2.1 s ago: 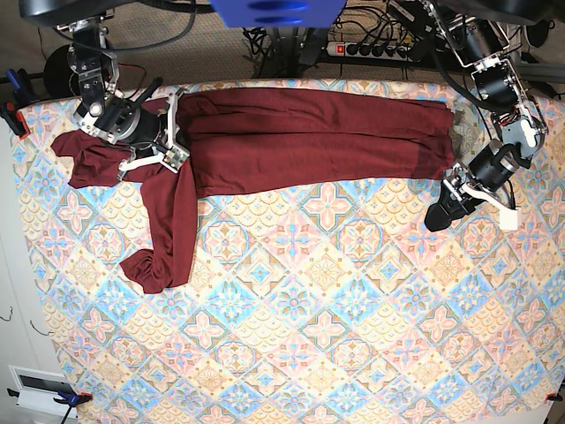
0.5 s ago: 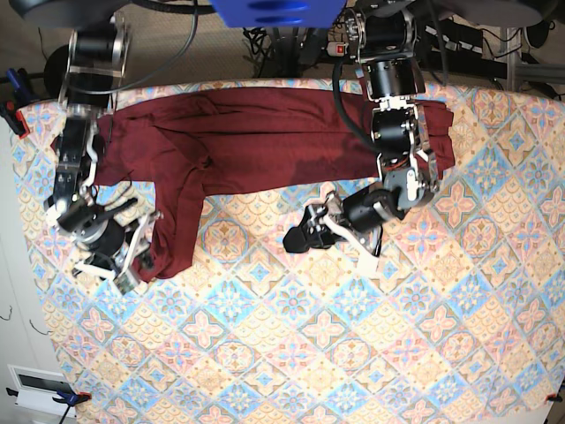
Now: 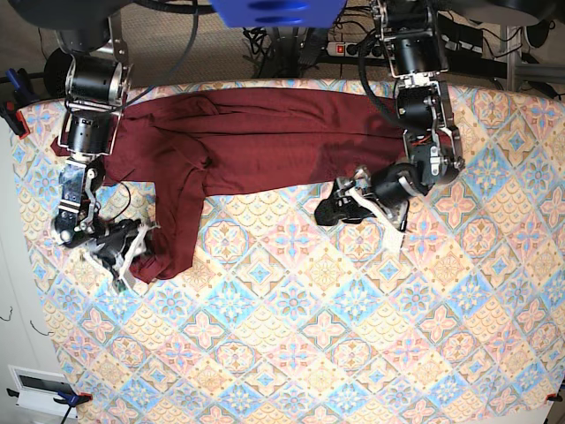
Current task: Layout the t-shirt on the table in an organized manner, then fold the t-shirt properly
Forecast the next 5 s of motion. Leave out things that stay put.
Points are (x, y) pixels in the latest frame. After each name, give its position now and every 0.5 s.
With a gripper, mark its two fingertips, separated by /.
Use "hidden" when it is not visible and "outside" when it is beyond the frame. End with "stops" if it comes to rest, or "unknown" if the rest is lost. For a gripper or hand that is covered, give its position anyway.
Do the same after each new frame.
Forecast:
maroon long-sleeve t-shirt: (252, 153) (252, 153) (253, 152) (253, 150) (254, 148) (255, 146) (255, 144) stops
robot's left gripper: (338, 212)/(316, 212) (342, 212)/(320, 212) (343, 213)/(320, 213) (343, 212)/(320, 212) (354, 215)/(332, 217) (355, 215)/(333, 217) (347, 216)/(326, 219) (310, 192)/(294, 198) (298, 191)/(280, 194) (297, 210)/(296, 210) (370, 192)/(369, 192)
robot's right gripper: (149, 242)/(137, 247) (160, 232)/(143, 238) (169, 240)/(151, 245) (165, 237)/(164, 237) (190, 234)/(189, 235) (273, 177)/(271, 180) (223, 211)/(212, 224) (218, 213)/(207, 226) (218, 213)/(207, 226) (197, 226)/(185, 237) (187, 229)/(175, 239)

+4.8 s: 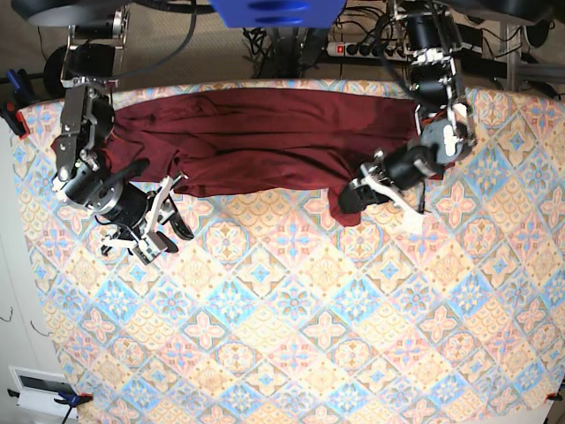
maroon long-sleeve t-shirt: (258, 143) (258, 142) (258, 141) (258, 141) (258, 141) (258, 141) (249, 141) (254, 141) (294, 150) (308, 154) (293, 153)
robot's left gripper: (338, 203)/(337, 203) (399, 176)/(399, 176) (413, 154)/(413, 154) (436, 142)/(418, 159) (455, 146)/(433, 160) (442, 142)/(412, 148) (409, 138)/(393, 140) (395, 139)/(393, 139) (464, 171)/(462, 171) (449, 192)/(447, 192) (389, 179)/(386, 180)
robot's right gripper: (187, 228)/(174, 239) (188, 226)/(175, 237) (189, 220)/(177, 231) (189, 220)/(176, 231) (189, 220)/(177, 231) (189, 221)/(176, 232) (188, 221)/(176, 232) (188, 221)/(176, 232) (188, 221)/(176, 232) (186, 222)/(174, 233) (175, 227)/(162, 237)

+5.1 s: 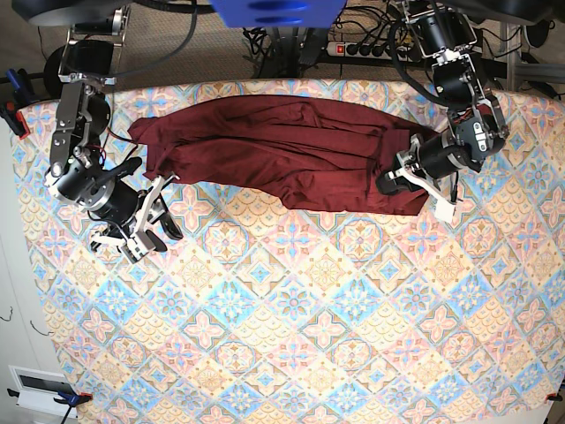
robot's left gripper: (381, 181)/(379, 182) (354, 182)/(352, 183) (355, 178)/(333, 184) (447, 154)/(421, 156) (471, 133)/(437, 122) (472, 128)/(449, 116) (472, 115)/(461, 109) (432, 114)/(432, 114) (468, 128)/(462, 125) (505, 124)/(486, 110) (515, 124)/(485, 100)

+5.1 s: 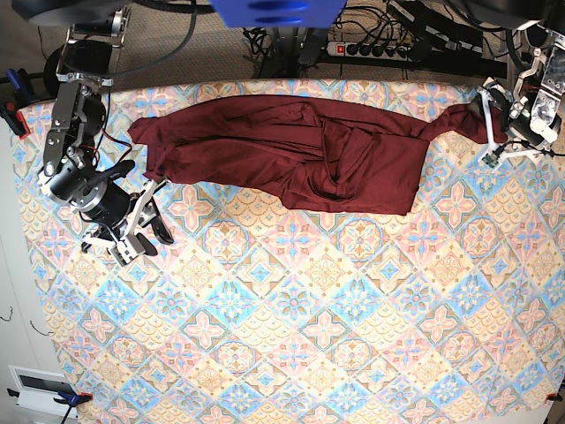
robot's left gripper: (522, 131)/(492, 105) (509, 131)/(480, 106) (484, 112)/(469, 97) (463, 109)/(462, 109) (460, 132)/(460, 132) (493, 135)/(472, 124) (486, 123)/(451, 106) (459, 111)/(450, 104) (403, 122)/(399, 114) (353, 143)/(347, 137) (459, 117)/(433, 98)
robot's right gripper: (167, 231)/(153, 241) (167, 231)/(154, 240) (167, 231)/(153, 241) (167, 232)/(154, 241) (166, 232)/(153, 241) (166, 231)/(153, 241) (166, 231)/(153, 241) (166, 231)/(153, 241) (155, 236)/(141, 244) (130, 241)/(116, 248) (131, 241)/(117, 248)

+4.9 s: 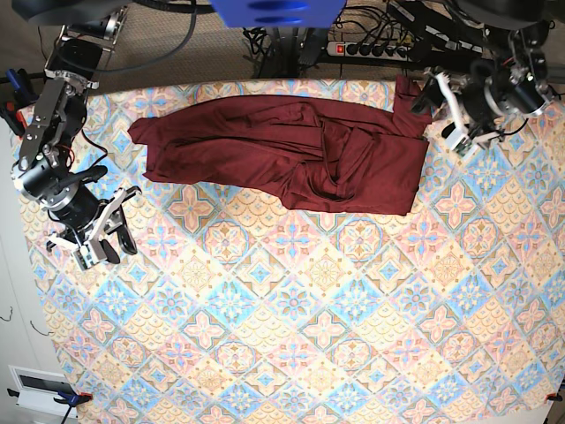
robot's left gripper: (444, 126)/(417, 104) (445, 99)/(421, 83) (426, 96)/(402, 85) (400, 94)/(399, 93) (365, 119)/(364, 118) (299, 161)/(298, 160) (291, 146)/(280, 136) (327, 171)/(300, 148) (392, 179)/(364, 161) stops
robot's right gripper: (131, 241)/(117, 249) (132, 241)/(118, 248) (132, 240)/(118, 247) (132, 240)/(118, 248) (131, 241)/(117, 248) (130, 242)/(116, 249) (124, 242)/(110, 249) (121, 198)/(108, 205) (134, 145)/(114, 153) (153, 139)/(134, 146) (171, 145)/(154, 151)

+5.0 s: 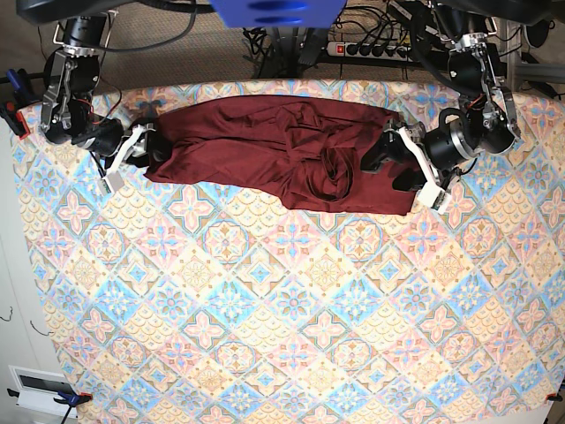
maroon long-sleeve t-shirt: (285, 153) (286, 153) (290, 154) (289, 156) (278, 163) (235, 178) (240, 180) (250, 177) (266, 176) (274, 176) (272, 174)
robot's left gripper: (394, 176)/(367, 160) (394, 177)/(367, 160) (395, 177)/(367, 160) (390, 175)/(372, 164) (392, 176)/(376, 167) (400, 177)/(384, 168) (400, 176)/(385, 167) (401, 170)/(386, 162) (405, 169)/(389, 161) (404, 169)/(389, 161) (387, 163)/(372, 154)
robot's right gripper: (171, 145)/(154, 151) (173, 133)/(156, 139) (192, 134)/(176, 140) (198, 134)/(187, 137) (184, 163)/(182, 163) (114, 212)/(111, 213) (154, 205)/(151, 207) (234, 213)/(231, 215) (287, 193)/(285, 196) (321, 164)/(311, 181) (243, 207)/(230, 219)

